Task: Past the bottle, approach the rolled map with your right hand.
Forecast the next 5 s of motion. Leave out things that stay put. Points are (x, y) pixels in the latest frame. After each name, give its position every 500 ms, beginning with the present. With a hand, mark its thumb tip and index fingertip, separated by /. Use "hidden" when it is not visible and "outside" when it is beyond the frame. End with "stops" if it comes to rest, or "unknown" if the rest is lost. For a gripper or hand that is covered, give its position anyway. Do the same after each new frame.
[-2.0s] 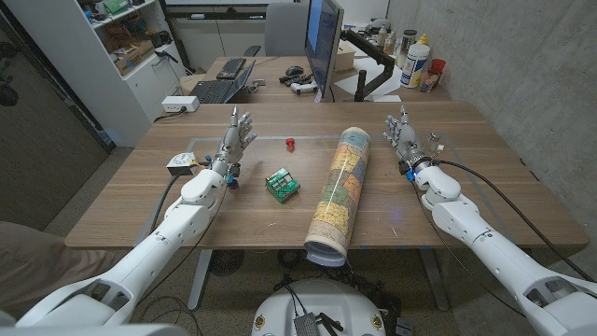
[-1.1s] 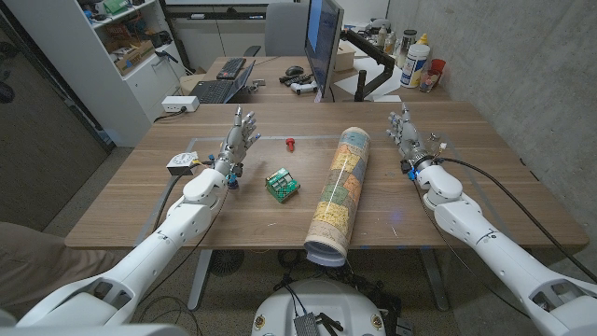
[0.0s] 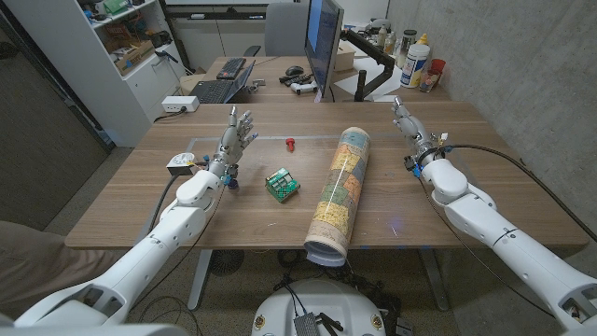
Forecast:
right robot hand: (396, 97)/(395, 103) (387, 95)/(395, 97) (381, 92)/(392, 93) (377, 91)/(386, 89) (375, 91)/(384, 88) (370, 95)/(381, 88) (365, 100)/(377, 89) (361, 106)/(372, 90) (356, 114)/(366, 93) (354, 124)/(361, 99) (350, 131)/(358, 103)

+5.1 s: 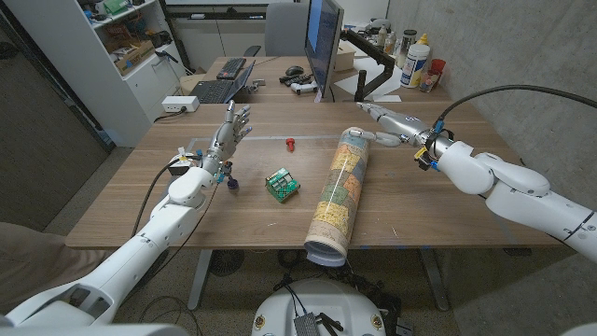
right robot hand: (350, 132)/(357, 104) (347, 137)/(352, 106) (344, 144)/(347, 110) (340, 150)/(341, 115) (335, 155)/(335, 119) (331, 159)/(329, 122) (330, 163)/(327, 126) (331, 168)/(326, 130) (329, 172)/(323, 135) (328, 176)/(322, 139) (327, 177)/(321, 142)

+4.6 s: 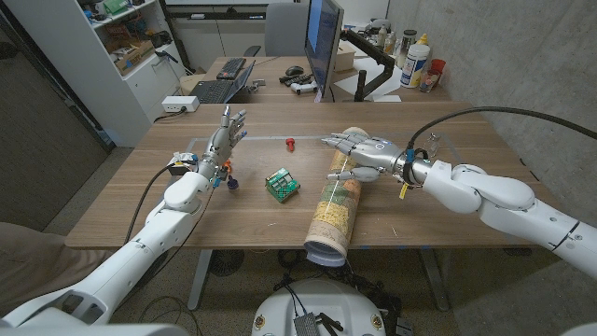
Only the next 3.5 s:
right robot hand: (328, 176)/(322, 140) (327, 177)/(321, 143) (326, 179)/(320, 148) (325, 182)/(318, 153) (325, 185)/(317, 155) (324, 188)/(316, 157) (323, 191)/(315, 160) (322, 192)/(314, 163)

